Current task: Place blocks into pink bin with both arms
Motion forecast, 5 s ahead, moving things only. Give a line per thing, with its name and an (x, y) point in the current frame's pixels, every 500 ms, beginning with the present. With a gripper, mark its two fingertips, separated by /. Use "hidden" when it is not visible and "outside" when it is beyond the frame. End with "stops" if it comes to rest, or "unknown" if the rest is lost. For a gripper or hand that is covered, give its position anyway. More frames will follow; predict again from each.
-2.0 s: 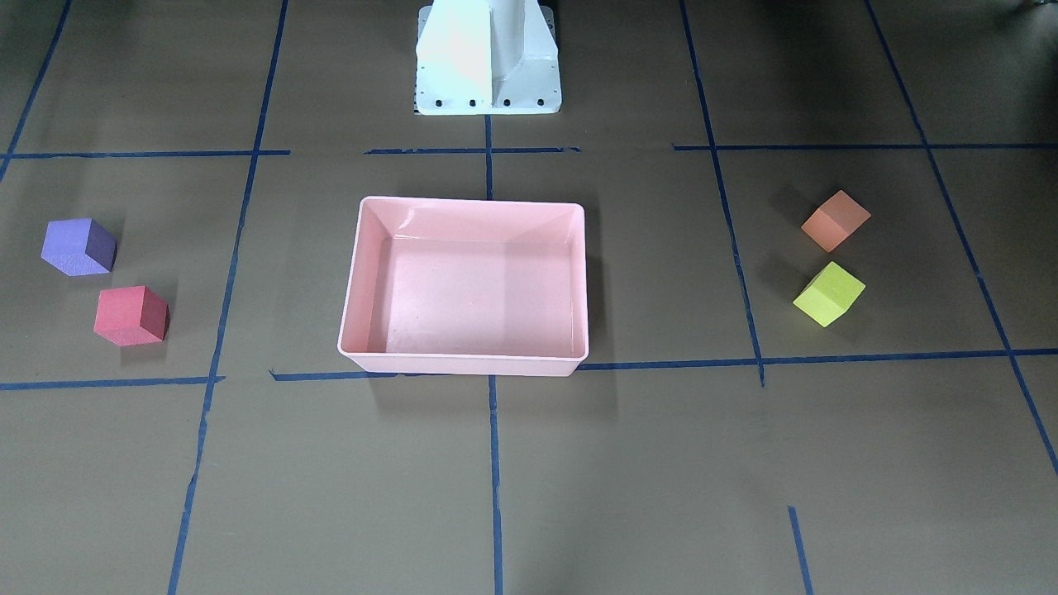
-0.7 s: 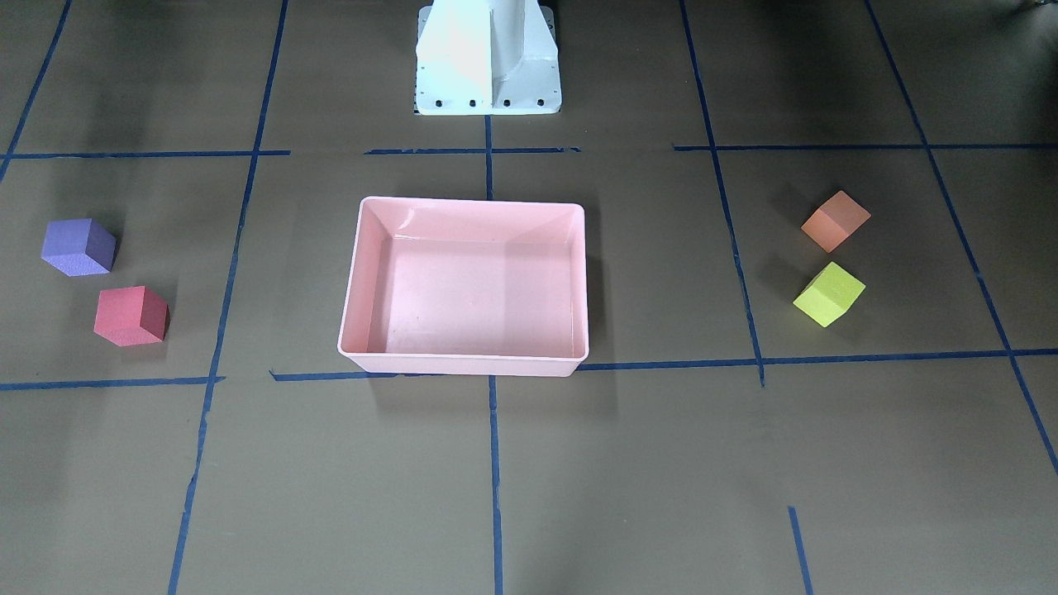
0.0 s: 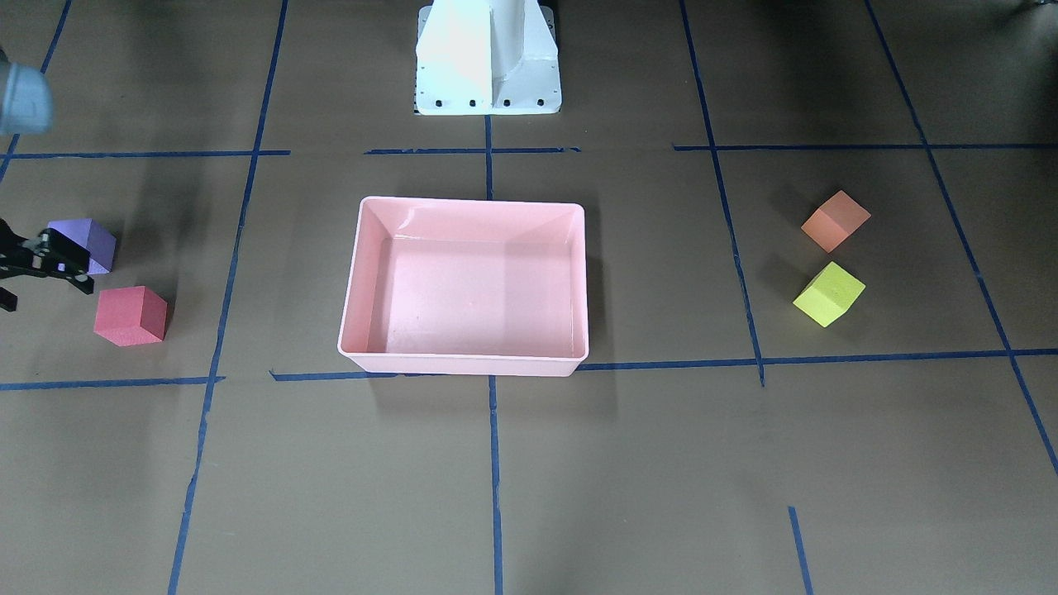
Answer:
red foam block: (131, 316) (131, 316) (135, 317) (147, 321) (159, 324) (222, 327) (301, 328) (344, 326) (388, 324) (420, 322) (420, 322)
robot's left gripper: outside outside outside outside outside outside outside outside outside outside/(1032, 234) (948, 290)/(892, 252)
robot's right gripper: (92, 290)/(21, 306) (132, 297)/(66, 313) (153, 297)/(89, 313) (168, 306)/(105, 322) (172, 312)/(126, 324) (239, 334)/(196, 340) (360, 321)/(316, 318) (470, 276)/(425, 268) (475, 260)/(409, 250) (361, 282)/(285, 282) (103, 313)/(12, 332)

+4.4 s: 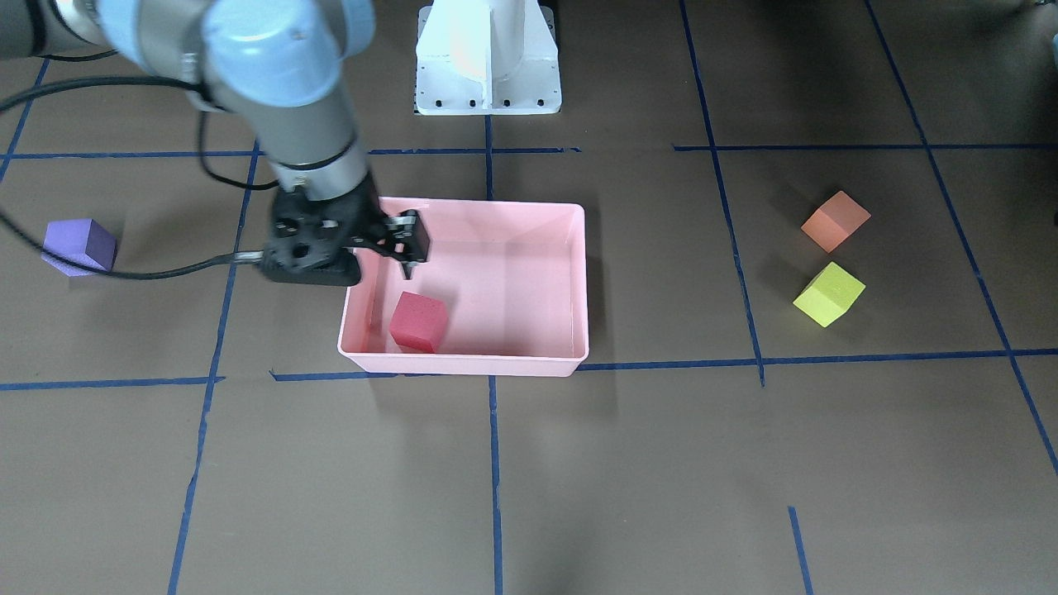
yellow foam block: (828, 293) (828, 293) (828, 293) (827, 292) (822, 292) (817, 291) (802, 293) (737, 286) (640, 274) (568, 267) (558, 276)
robot's left gripper: outside (978, 285)/(919, 249) (920, 304)/(867, 266) (887, 310)/(837, 274) (870, 305)/(821, 271) (841, 301)/(795, 268) (817, 301)/(788, 279) (795, 309)/(765, 289) (700, 302)/(661, 288) (573, 255)/(524, 246) (587, 248)/(520, 238)
robot's right gripper: (405, 273)/(332, 269) (177, 310)/(90, 324) outside outside outside outside outside outside outside outside outside

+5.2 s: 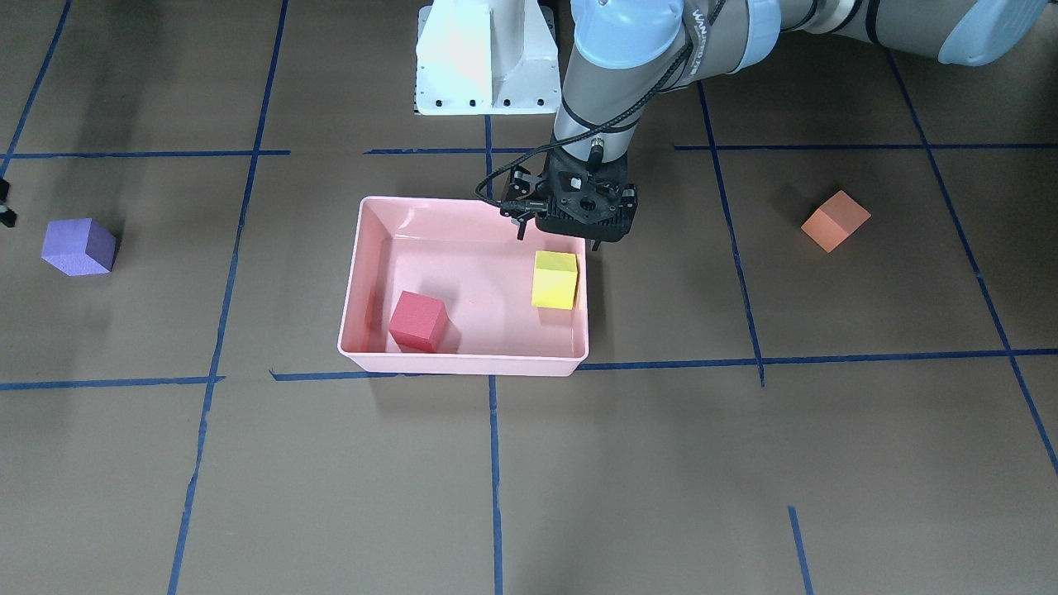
purple foam block: (79, 246) (79, 246) (79, 246) (81, 248) (84, 249) (161, 233) (255, 228) (386, 252) (452, 268) (476, 280) (494, 289)
robot's left gripper: (590, 249)/(523, 239) (594, 249)/(527, 239) (593, 248)/(527, 238) (593, 247)/(526, 237) (593, 246)/(526, 235) (641, 237)/(577, 217) (772, 255)/(711, 222) (888, 251)/(830, 213) (917, 238)/(862, 202) (922, 230)/(870, 194) (881, 239)/(832, 206)
robot's right gripper: (9, 223)/outside (78, 231)/(13, 241) (92, 234)/(28, 243) (101, 240)/(42, 249) (109, 247)/(69, 255) (161, 232)/(119, 238) (294, 215)/(249, 212) (418, 217)/(373, 209) (429, 212)/(362, 202) (320, 204)/(246, 205) (233, 194)/(154, 202)

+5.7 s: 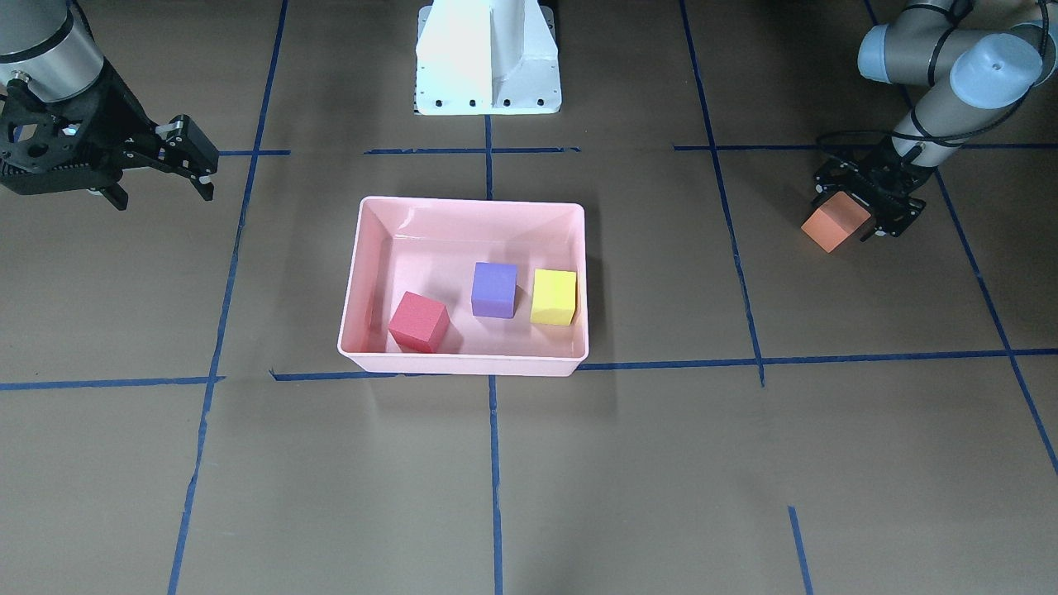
orange foam block: (835, 220) (829, 222) (790, 223) (680, 224) (571, 224) (475, 230) (439, 260) (448, 283) stops
robot's left gripper: (862, 239)/(817, 206) (849, 242)/(809, 212) (831, 243)/(802, 221) (797, 268)/(763, 244) (661, 247)/(617, 228) (481, 229)/(436, 220) (459, 221)/(392, 210) (581, 249)/(515, 231) (838, 310)/(770, 276) outside/(1022, 248) outside
robot's right gripper: (208, 195)/(129, 204) (190, 204)/(109, 213) (48, 231)/outside outside outside outside outside outside outside outside outside

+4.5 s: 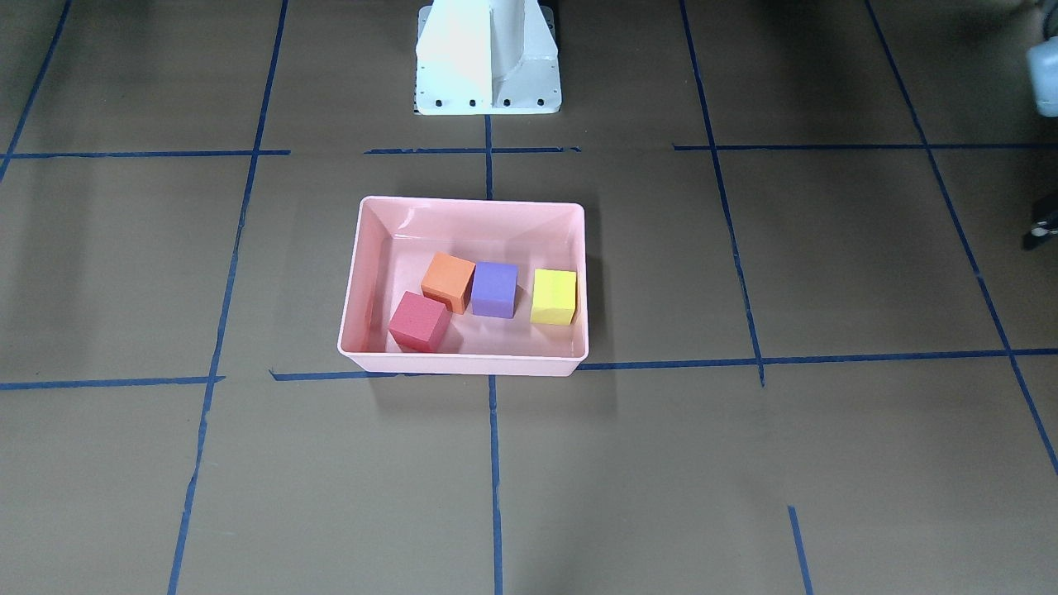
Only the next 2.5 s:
robot's left gripper: outside/(1031, 246) outside outside stops

